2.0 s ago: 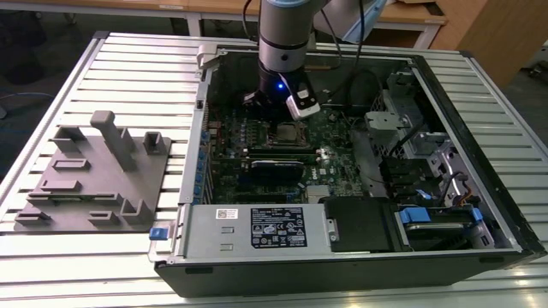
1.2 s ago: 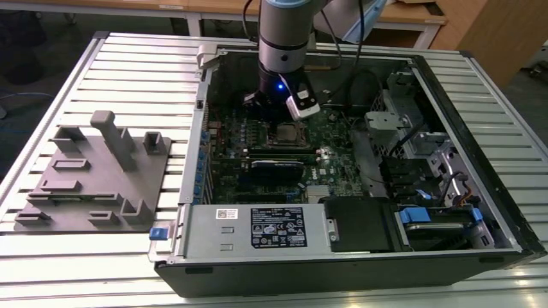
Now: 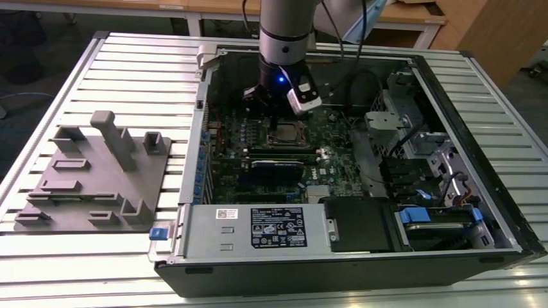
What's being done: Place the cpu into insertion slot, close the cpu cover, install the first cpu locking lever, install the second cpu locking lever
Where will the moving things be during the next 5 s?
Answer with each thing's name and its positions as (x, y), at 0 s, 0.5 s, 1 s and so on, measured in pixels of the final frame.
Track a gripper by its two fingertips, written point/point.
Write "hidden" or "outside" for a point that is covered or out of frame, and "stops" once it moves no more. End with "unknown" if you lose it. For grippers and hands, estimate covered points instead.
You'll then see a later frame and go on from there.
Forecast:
gripper: (274, 133)/(273, 133) (274, 132)/(274, 132) (281, 132)/(280, 132) (283, 132)/(283, 132) stops

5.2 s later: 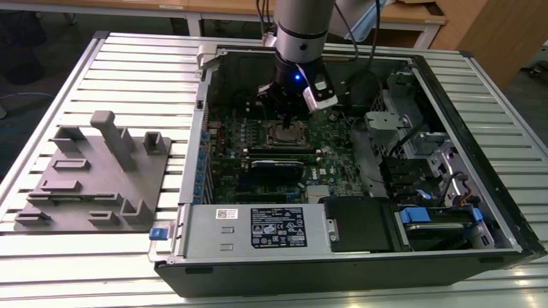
gripper: (286, 131)/(286, 131) (284, 131)/(284, 131) (277, 131)/(276, 131) (271, 131)/(271, 131) (266, 132)/(266, 132) (266, 130)/(266, 130) (266, 128)/(266, 128) (263, 128)/(263, 128) (259, 127)/(259, 127) (258, 124)/(258, 124) (258, 122)/(258, 122)

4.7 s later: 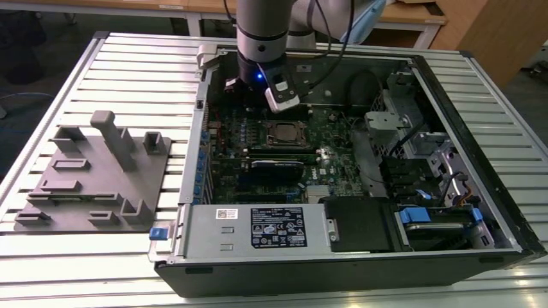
first metal CPU locking lever: (265, 113) (265, 113) (265, 113) (266, 113) (267, 112) (276, 115) stops
gripper: (258, 123)/(258, 123) (258, 121)/(258, 121) (258, 117)/(258, 117) (258, 116)/(258, 116) (262, 116)/(262, 116) (271, 116)/(271, 116) (273, 116)/(273, 116) stops

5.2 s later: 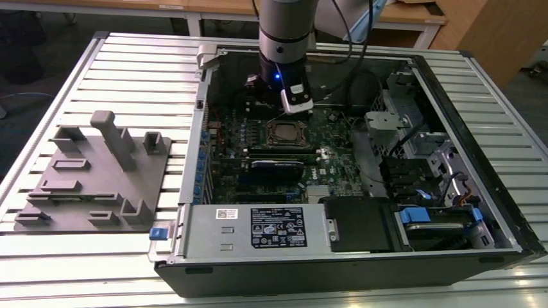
gripper: (276, 120)/(276, 120) (277, 121)/(277, 121) (278, 118)/(278, 118) (281, 118)/(281, 118) (282, 118)/(282, 118) (283, 117)/(283, 117) (283, 116)/(283, 116) (284, 115)/(284, 115) (286, 115)/(286, 115) stops

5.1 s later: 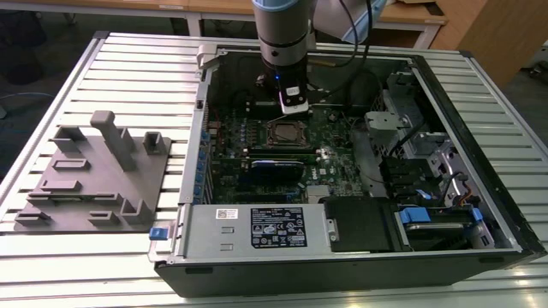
second metal CPU locking lever: (301, 133) (299, 133) (298, 133) (297, 133) (296, 133) (292, 134) (289, 136) stops

